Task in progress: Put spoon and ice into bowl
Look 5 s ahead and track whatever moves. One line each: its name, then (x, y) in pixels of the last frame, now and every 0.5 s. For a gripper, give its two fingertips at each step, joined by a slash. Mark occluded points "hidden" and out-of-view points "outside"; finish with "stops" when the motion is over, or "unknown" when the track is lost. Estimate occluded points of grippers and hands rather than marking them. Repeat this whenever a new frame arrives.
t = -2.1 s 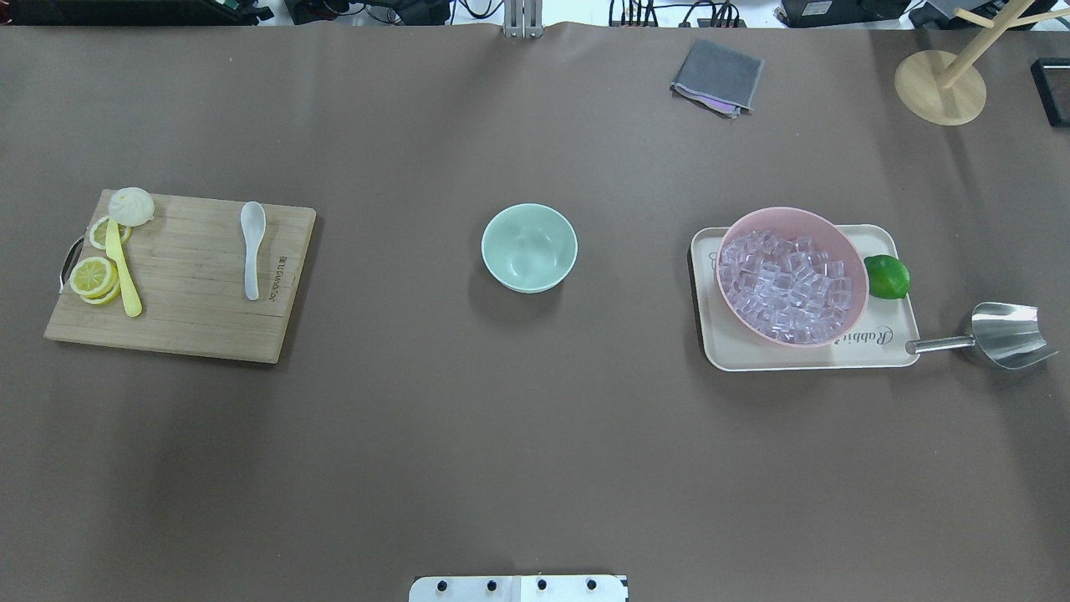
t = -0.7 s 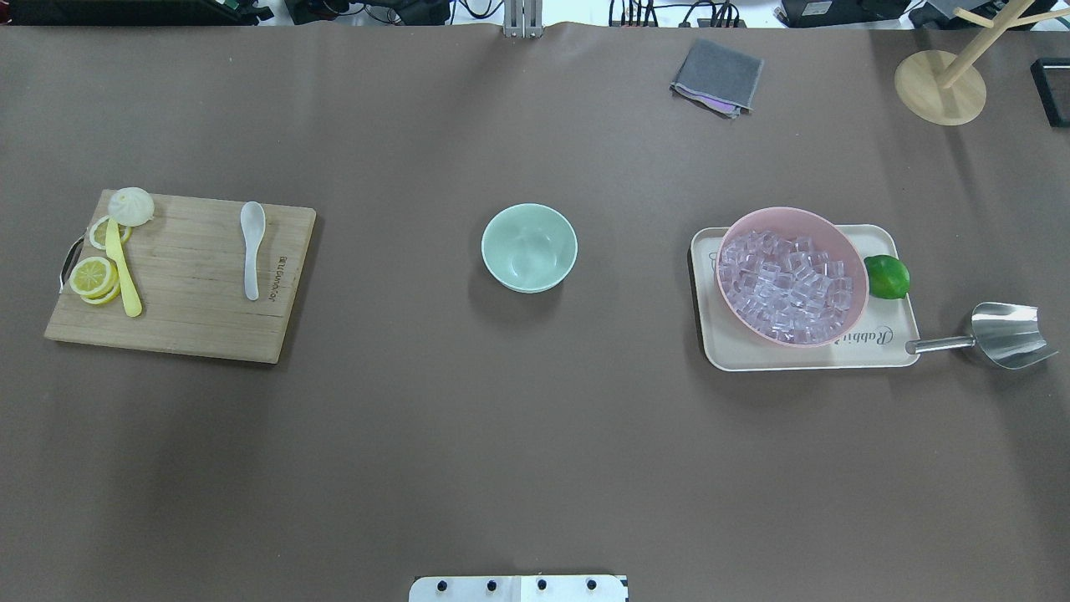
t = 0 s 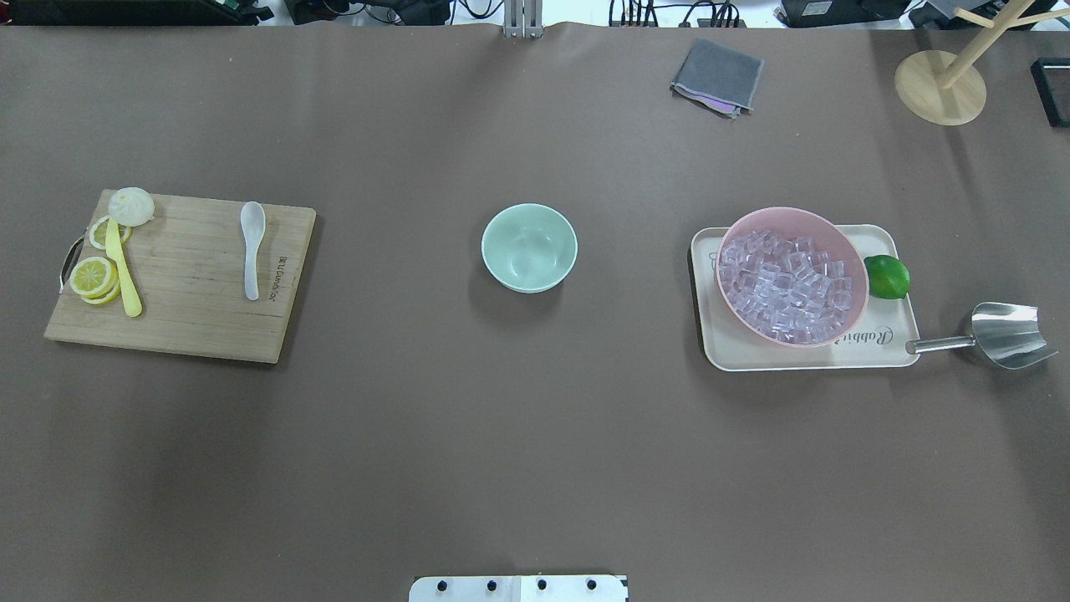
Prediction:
robot's left gripper: outside outside outside outside outside outside (63, 150)/(127, 153) (169, 200)/(233, 197) (226, 230)/(286, 226) (241, 244)/(288, 242) (241, 248)/(281, 246)
robot's right gripper: outside outside outside outside outside outside outside outside (1055, 199)/outside (1006, 199)/(1061, 190) (993, 204)/(1048, 194)

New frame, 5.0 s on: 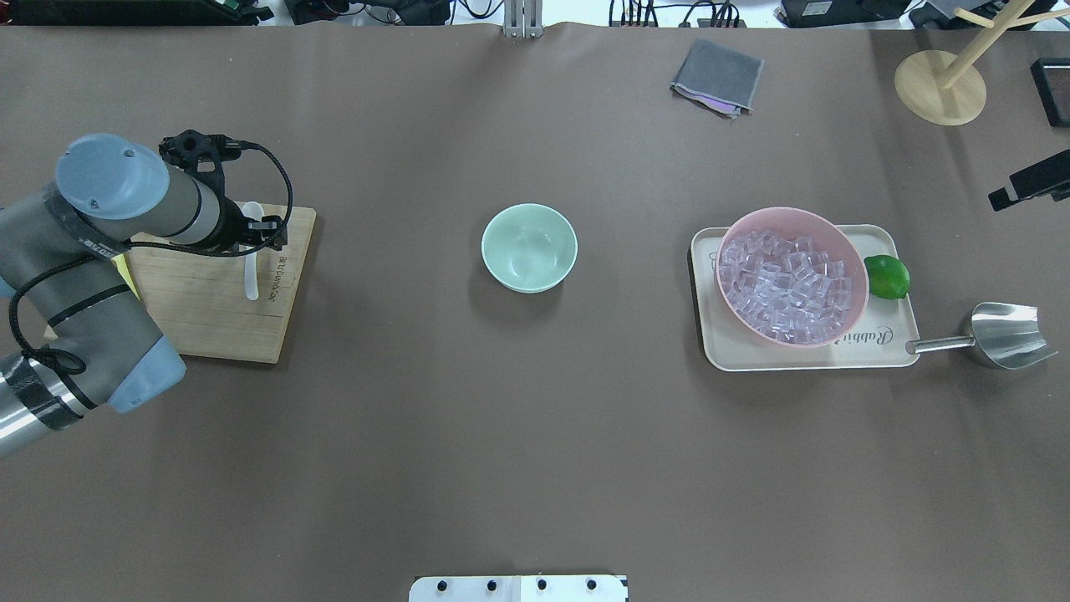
white ceramic spoon: (252, 246) (256, 244) (259, 240) (257, 234) (256, 228) stops
robot's left gripper: (241, 248)/(282, 246) (254, 251)/(270, 250) (256, 246)/(270, 246) (254, 238)/(269, 238) (253, 233)/(268, 233) stops
robot's right gripper: (993, 204)/(1048, 194) (991, 205)/(1046, 196) (977, 193)/(1032, 186) (876, 187)/(935, 184) (799, 224)/(859, 217) (765, 257)/(826, 256) (750, 281)/(799, 282) (746, 294)/(787, 294) (742, 287)/(780, 285) (744, 286)/(778, 274) (737, 282)/(768, 270)

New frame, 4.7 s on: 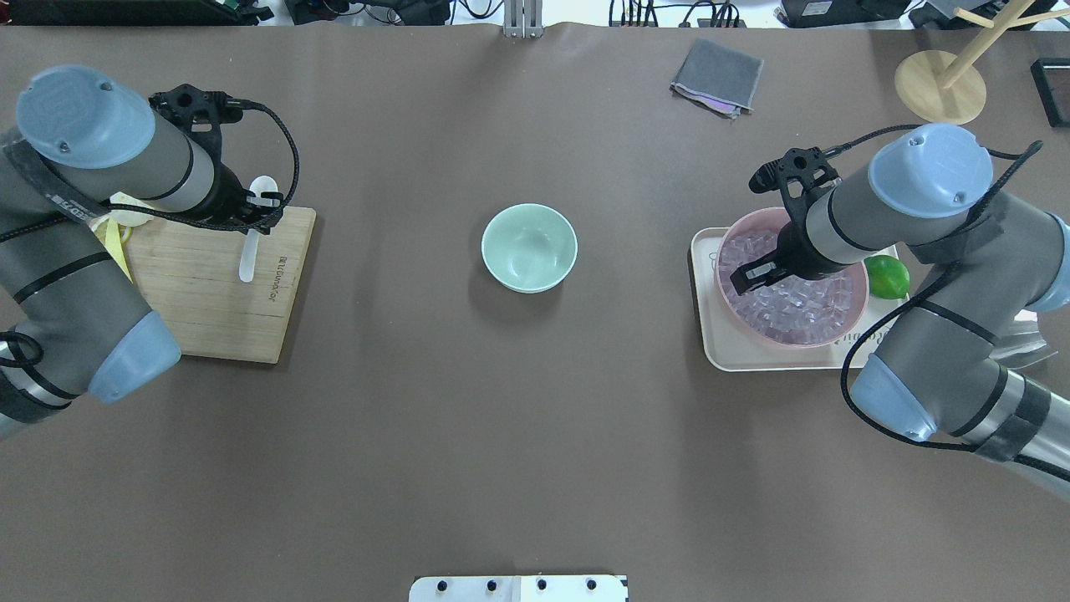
white ceramic spoon: (256, 224) (256, 224) (257, 224) (259, 222) (262, 221) (274, 213) (301, 200) (392, 193) (485, 223) (523, 261) (529, 267)
clear ice cube: (751, 281) (751, 281) (751, 281) (751, 281) (756, 281) (770, 262) (784, 237) (777, 206) (746, 186) (719, 186) (643, 207)
robot's left gripper: (254, 229)/(269, 229) (254, 229)/(268, 229) (254, 230)/(269, 230) (257, 228)/(272, 228) (260, 227)/(274, 227) (260, 226)/(275, 226) (295, 206)/(310, 205) (396, 196)/(410, 193) (482, 231)/(496, 228) (515, 263)/(531, 260) (436, 177)/(494, 166)
robot's right gripper: (738, 288)/(771, 275) (740, 278)/(771, 266) (746, 280)/(778, 269) (746, 279)/(776, 271) (752, 279)/(771, 274) (750, 275)/(769, 271) (778, 226)/(797, 224) (769, 195)/(788, 193) (735, 176)/(755, 175) (709, 175)/(729, 174) (661, 181)/(682, 181)

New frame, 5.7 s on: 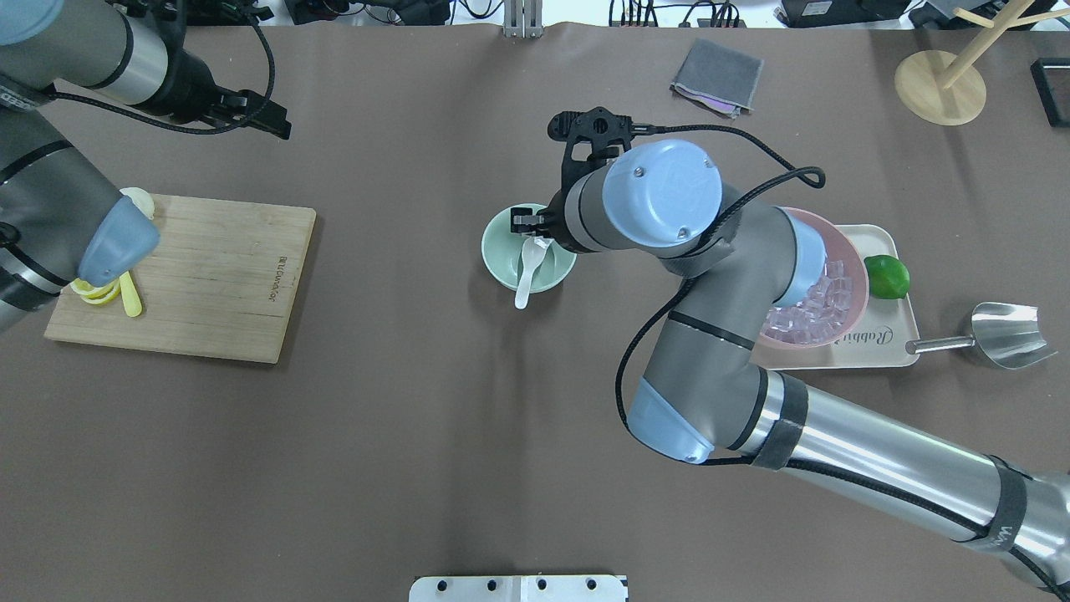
robot's left gripper: (232, 125)/(291, 135) (222, 131)/(280, 141) (222, 131)/(280, 142) (181, 140)/(236, 152) (68, 128)/(126, 140) outside outside outside outside outside outside
robot's right gripper: (537, 228)/(559, 228) (527, 234)/(548, 234) (512, 229)/(570, 230) (654, 211)/(723, 207) (912, 224)/(981, 199) outside outside outside outside outside outside

